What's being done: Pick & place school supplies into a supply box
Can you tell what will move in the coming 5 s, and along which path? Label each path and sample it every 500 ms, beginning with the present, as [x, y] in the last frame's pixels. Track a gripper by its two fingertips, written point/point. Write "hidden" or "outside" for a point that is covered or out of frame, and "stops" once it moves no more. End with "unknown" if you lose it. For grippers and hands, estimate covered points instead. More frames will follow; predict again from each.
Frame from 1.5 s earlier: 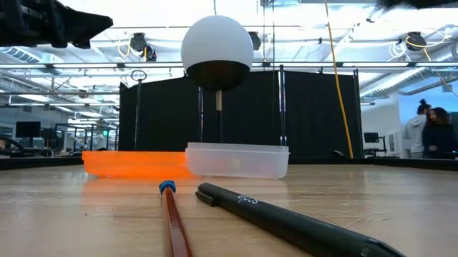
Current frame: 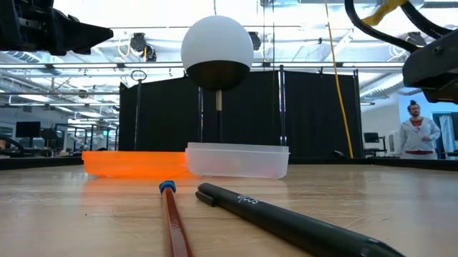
gray marker with dark cap: hidden hidden [414, 136] [369, 132] [293, 126] [218, 120] [222, 138] [226, 157] hidden hidden hidden
robot's left gripper: [112, 32]/[110, 31] [112, 36]/[110, 36] [112, 44]/[109, 43] [112, 44]/[109, 43] [112, 42]/[109, 41] [112, 40]/[109, 39] [112, 41]/[109, 40] [112, 40]/[109, 39] [112, 40]/[109, 39] [114, 41]/[112, 40] [123, 56]/[122, 55]
robot's right gripper: outside outside outside [334, 106]/[336, 107] [257, 102]/[259, 103] [221, 117]/[222, 118] [238, 137]/[240, 138] [227, 147]/[233, 150] [227, 103]/[233, 105] [253, 54]/[253, 54] [266, 79]/[266, 79]

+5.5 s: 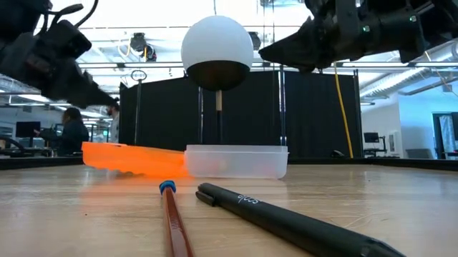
red pencil with blue eraser: [175, 222] [175, 222] [175, 222] [175, 222] [175, 222] [175, 222] [176, 222] [177, 222] [182, 220] [187, 176] [202, 127]
robot's left gripper: [117, 100]/[115, 98] [129, 114]/[128, 114] [163, 100]/[161, 100] [245, 110]/[229, 120] [176, 127]/[100, 149] [183, 142]/[142, 154] [178, 164]/[144, 174] [181, 204]/[148, 214] [161, 213]/[157, 214] [184, 139]/[182, 140] [216, 99]/[214, 99]
robot's right gripper: [261, 52]/[261, 52] [259, 56]/[259, 56] [257, 48]/[257, 48] [264, 60]/[264, 60] [265, 58]/[265, 58] [265, 58]/[265, 58] [265, 59]/[265, 59] [265, 60]/[265, 60] [266, 63]/[266, 63] [266, 64]/[266, 64] [269, 72]/[269, 72]

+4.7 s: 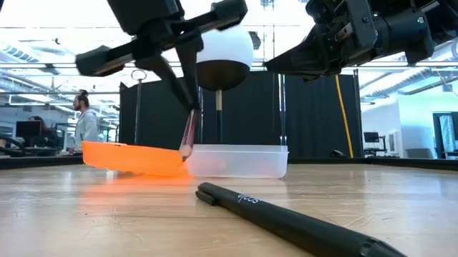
red pencil with blue eraser: [189, 133] [210, 122] [217, 124] [217, 149] [220, 164] stops
robot's left gripper: [195, 112]/[192, 113] [216, 101]/[215, 102] [220, 112]/[219, 113] [220, 141]/[218, 141] [222, 145]/[216, 146] [225, 142]/[218, 144] [225, 87]/[218, 91] [220, 134]/[211, 137] [230, 139]/[208, 145] [224, 153]/[210, 156] [223, 159]/[210, 162]
robot's right gripper: [267, 66]/[267, 66] [280, 91]/[280, 91] [289, 96]/[289, 96] [288, 94]/[288, 94] [288, 92]/[288, 92] [288, 92]/[288, 92] [286, 87]/[286, 87] stops

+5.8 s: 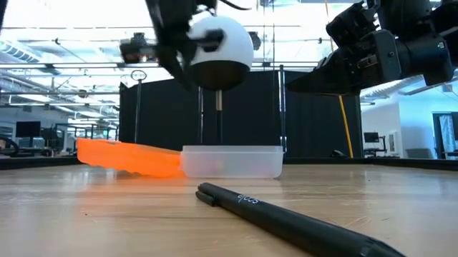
black pen with white logo: [299, 227] [299, 227] [299, 227] [299, 227] [299, 227] [299, 227] [299, 227] [299, 227] [302, 227] [304, 227] [319, 221]
robot's left gripper: [192, 96]/[192, 97] [163, 19]/[163, 19] [116, 15]/[116, 14] [111, 29]/[111, 29] [120, 47]/[118, 46] [119, 43]/[117, 42] [119, 43]/[117, 41] [119, 43]/[117, 41] [119, 43]/[117, 41] [119, 44]/[117, 42] [119, 49]/[117, 47]
robot's right gripper: [286, 85]/[286, 85] [286, 85]/[286, 85] [285, 84]/[285, 84] [283, 77]/[283, 77] [249, 51]/[249, 51] [227, 16]/[227, 16] [237, 124]/[237, 124] [203, 132]/[230, 143] [215, 151]/[249, 165] [245, 209]/[271, 211] outside/[321, 251]

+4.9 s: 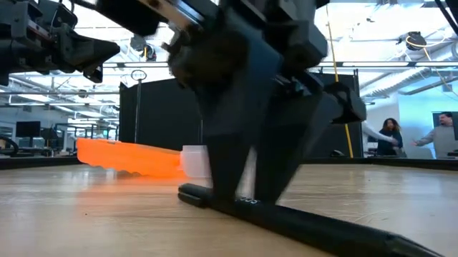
black pen with white logo: [306, 226] [372, 201] [372, 193] [372, 186] [246, 101] [228, 133] [235, 161] hidden hidden hidden hidden
robot's left gripper: [119, 48]/[117, 46] [119, 56]/[117, 54] [119, 57]/[117, 55] [119, 55]/[117, 53] [120, 52]/[117, 50] [120, 54]/[117, 52] [120, 54]/[117, 52] [115, 56]/[112, 54] [116, 47]/[116, 46] [124, 45]/[124, 45] [117, 28]/[117, 28]
robot's right gripper: outside/[306, 251] [352, 248]/[358, 234] outside/[358, 255] [314, 186]/[316, 185] [235, 83]/[237, 84] [231, 138]/[233, 139] [231, 141]/[242, 146] [236, 40]/[241, 46] [309, 35]/[309, 36] [346, 38]/[346, 38] [357, 25]/[357, 25]

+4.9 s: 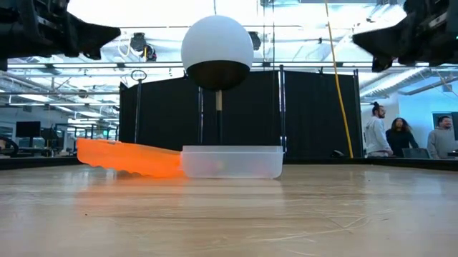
robot's left gripper: [121, 32]/[121, 32] [110, 42]/[110, 42] [114, 57]/[114, 57] [115, 67]/[114, 66] stops
robot's right gripper: [353, 28]/[353, 28] [359, 41]/[359, 41] [358, 51]/[358, 51] stops

